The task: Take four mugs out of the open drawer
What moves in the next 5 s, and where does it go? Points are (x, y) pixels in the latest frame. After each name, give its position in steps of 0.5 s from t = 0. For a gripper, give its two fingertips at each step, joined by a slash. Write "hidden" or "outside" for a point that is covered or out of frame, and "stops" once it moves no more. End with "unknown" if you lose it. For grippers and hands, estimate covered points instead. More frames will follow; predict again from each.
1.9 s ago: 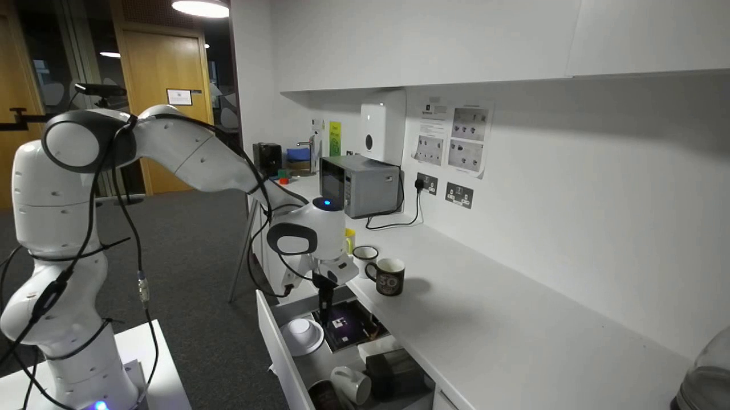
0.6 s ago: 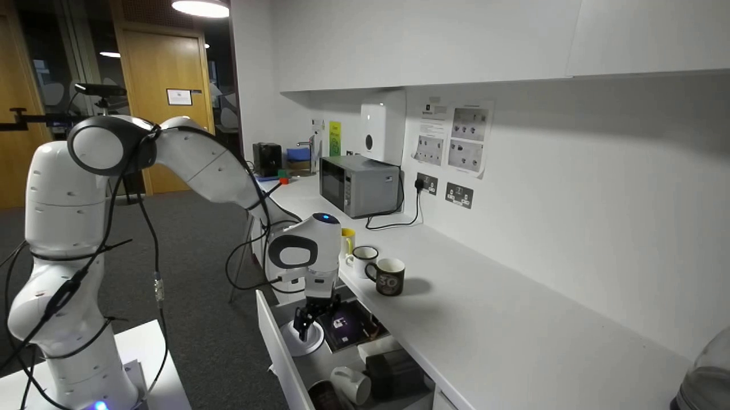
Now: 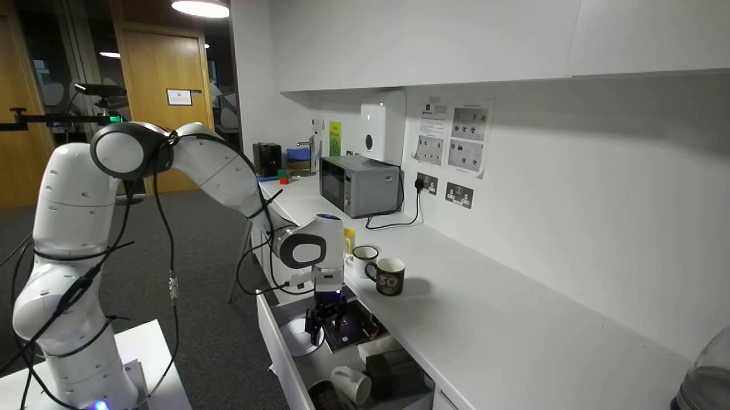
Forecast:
white mug: (351, 384) (351, 384) (351, 384) (351, 384) (351, 384) (351, 384) (352, 386) (352, 386) (353, 387) (353, 378) (353, 361)
gripper: (317, 345)/(338, 332) (326, 356)/(345, 340) (333, 373)/(352, 357) (342, 379)/(360, 362) (344, 383)/(361, 367) (346, 386)/(360, 373) (357, 379)/(362, 375) (358, 379)/(361, 375) (359, 380)/(362, 376) (357, 375)/(361, 371) (357, 354)/(361, 350)

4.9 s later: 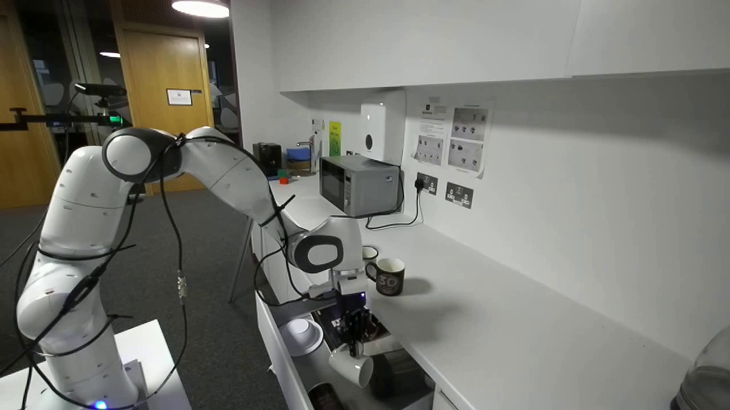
white mug: (351, 364) (362, 341) (372, 312) (375, 307) (378, 315) (377, 311) (375, 305) (376, 300) (387, 310) (391, 316) (391, 319)
gripper: (357, 357)/(361, 354) (367, 329)/(370, 326) (373, 300)/(377, 297) (376, 292)/(378, 289) (377, 301)/(380, 299) (376, 302)/(380, 300) (370, 291)/(375, 289) (368, 286)/(373, 284) (382, 295)/(387, 293) (386, 304)/(390, 302) (386, 304)/(390, 302)

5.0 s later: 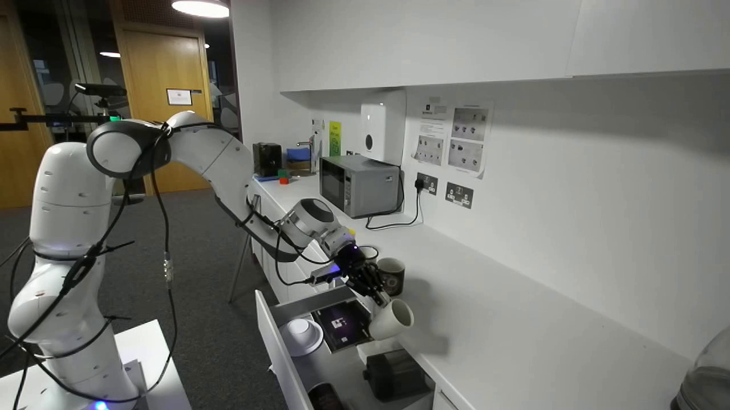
white mug: (391, 319) (391, 319) (391, 319) (391, 319) (391, 319) (391, 319) (388, 322) (392, 320) (401, 316) (410, 310) (419, 305)
gripper: (386, 304)/(390, 302) (386, 304)/(390, 302) (386, 304)/(390, 302) (386, 304)/(390, 302) (386, 304)/(390, 302) (386, 304)/(390, 302) (383, 307)/(387, 305) (385, 307)/(389, 305) (393, 301)/(397, 299) (404, 301)/(406, 298) (409, 295)/(411, 291)

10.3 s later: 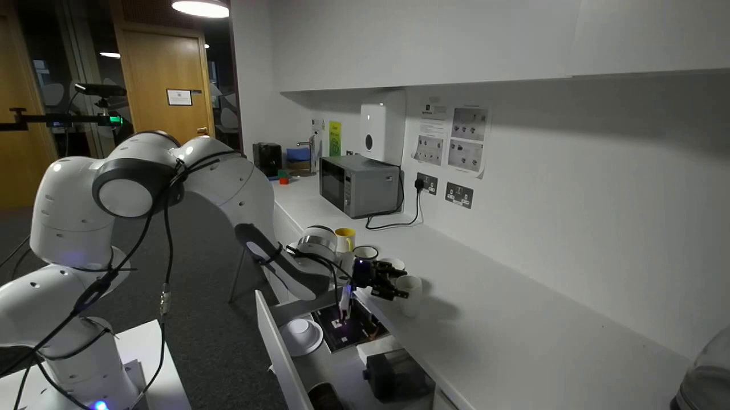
gripper: (410, 294)/(406, 276) (410, 294)/(406, 275) (410, 299)/(407, 279) (410, 308)/(408, 286) (403, 305)/(400, 281) (398, 302)/(396, 278) (398, 305)/(397, 279) (396, 301)/(394, 275) (391, 304)/(390, 275) (382, 313)/(381, 284) (371, 318)/(369, 290)

